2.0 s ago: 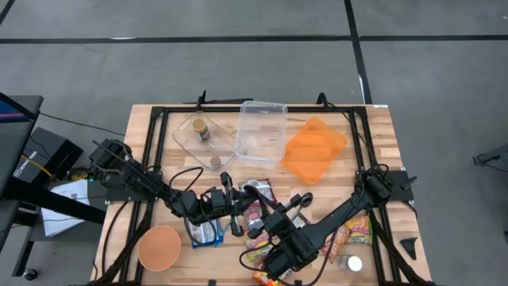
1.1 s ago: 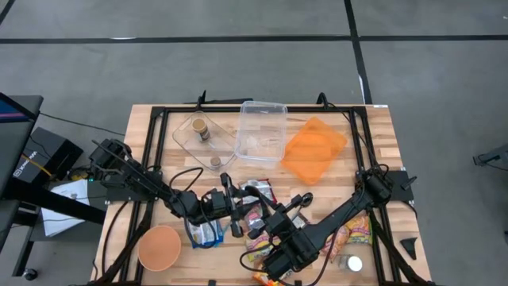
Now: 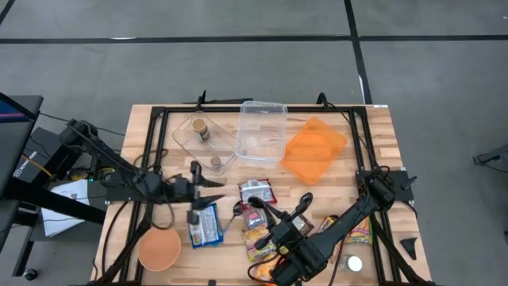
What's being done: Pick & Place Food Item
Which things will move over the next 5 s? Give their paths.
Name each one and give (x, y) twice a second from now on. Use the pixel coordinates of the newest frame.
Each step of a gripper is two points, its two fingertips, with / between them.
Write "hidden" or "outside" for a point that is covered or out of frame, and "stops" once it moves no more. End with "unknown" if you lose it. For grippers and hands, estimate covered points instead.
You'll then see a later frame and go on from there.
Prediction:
blue-handled spoon: (274, 212) (276, 210) (277, 208) (277, 207) (308, 187) (326, 159) (321, 138) (317, 136) (314, 136) (315, 140) (317, 145)
robot's left gripper: (223, 187)/(222, 196) (212, 186)/(210, 194) stops
robot's right gripper: (262, 200)/(262, 200) (267, 197)/(267, 197) (268, 201)/(268, 201) (270, 200)/(270, 200) (304, 183)/(304, 183) (323, 162)/(323, 162) (317, 143)/(317, 143) (316, 138)/(316, 138) (313, 140)/(313, 140) (313, 143)/(313, 143) (316, 150)/(316, 150)

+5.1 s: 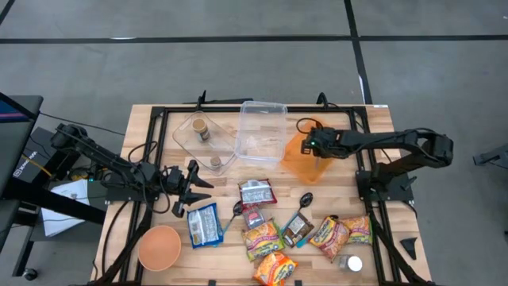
robot's right gripper: (316, 150)/(316, 150) (313, 150)/(314, 151) (311, 147)/(315, 148) (309, 142)/(312, 141) (304, 164)/(306, 162) (306, 184)/(307, 182) (306, 189)/(307, 187) (319, 226)/(320, 224) (321, 249)/(322, 246) (339, 268)/(342, 264) outside/(378, 281)

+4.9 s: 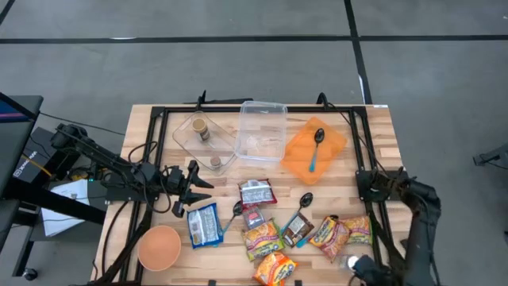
silver-lidded spice jar: (350, 263) (350, 263) (350, 263) (342, 260) (333, 257) (325, 254) (322, 253) (320, 252) (319, 251) (316, 247) (309, 245)
pink ramen packet: (330, 238) (330, 238) (330, 238) (329, 236) (328, 234) (326, 232) stops
teal-handled spoon: (317, 230) (317, 230) (317, 230) (315, 227) (312, 225) (310, 222) (310, 221) stops
robot's right gripper: outside/(374, 280) outside/(371, 277) (354, 280)/(364, 271) (338, 272)/(347, 262) (326, 264)/(335, 255) (321, 261)/(330, 252) (316, 265)/(327, 255) (314, 264)/(326, 249) (309, 259)/(321, 246) (310, 257)/(318, 249) (313, 257)/(313, 256)

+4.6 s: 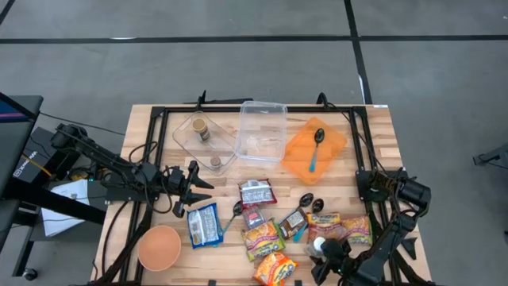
silver-lidded spice jar: (316, 246) (307, 245) (299, 243) (295, 242) (295, 242) (295, 242) (291, 241) (273, 228) (268, 222) stops
robot's left gripper: (214, 189)/(212, 197) (214, 189)/(212, 197) (214, 189)/(212, 197) (215, 190)/(213, 197) (215, 190)/(213, 198) (215, 190)/(213, 198) (216, 191)/(214, 199) (233, 192)/(232, 203) (264, 213)/(260, 233) (266, 214)/(262, 236) (267, 214)/(264, 228)
robot's right gripper: (311, 256)/(317, 250) (312, 258)/(313, 257) (305, 271)/(307, 258) (303, 251)/(299, 235) (300, 248)/(293, 233) (303, 248)/(297, 233) (303, 245)/(300, 234) (279, 234)/(279, 222) (272, 228)/(273, 215) stops

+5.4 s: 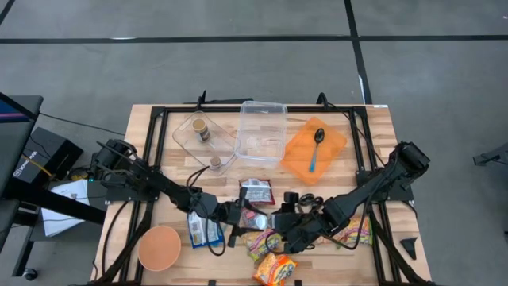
silver-lidded spice jar: (267, 222) (267, 222) (267, 216) (268, 211) (245, 186) (222, 160) (220, 141) (218, 122) (217, 109) (216, 121) (215, 130)
robot's left gripper: (267, 214)/(265, 227) (267, 214)/(265, 227) (267, 210)/(265, 223) (265, 206)/(263, 218) (239, 175)/(241, 188) (217, 153)/(221, 164) (213, 132)/(220, 141) (208, 107)/(215, 114) (213, 100)/(220, 105) (212, 114)/(220, 119) (212, 124)/(219, 129)
robot's right gripper: (271, 229)/(272, 215) (270, 232)/(271, 215) (279, 230)/(280, 209) (291, 235)/(295, 214) (294, 239)/(299, 217) stops

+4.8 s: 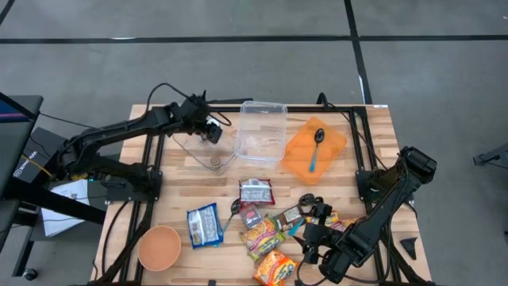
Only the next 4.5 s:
silver-lidded spice jar: (215, 129) (216, 132) (217, 136) (217, 138) (217, 138) (217, 139) (217, 139) (217, 139) hidden hidden
robot's left gripper: (211, 122)/(218, 127) (214, 128)/(221, 133) (214, 127)/(221, 132) (214, 135)/(221, 140) (213, 131)/(220, 136) (215, 132)/(221, 137) (214, 131)/(221, 136) (218, 127)/(226, 132) (224, 133)/(228, 137) (227, 137)/(227, 137)

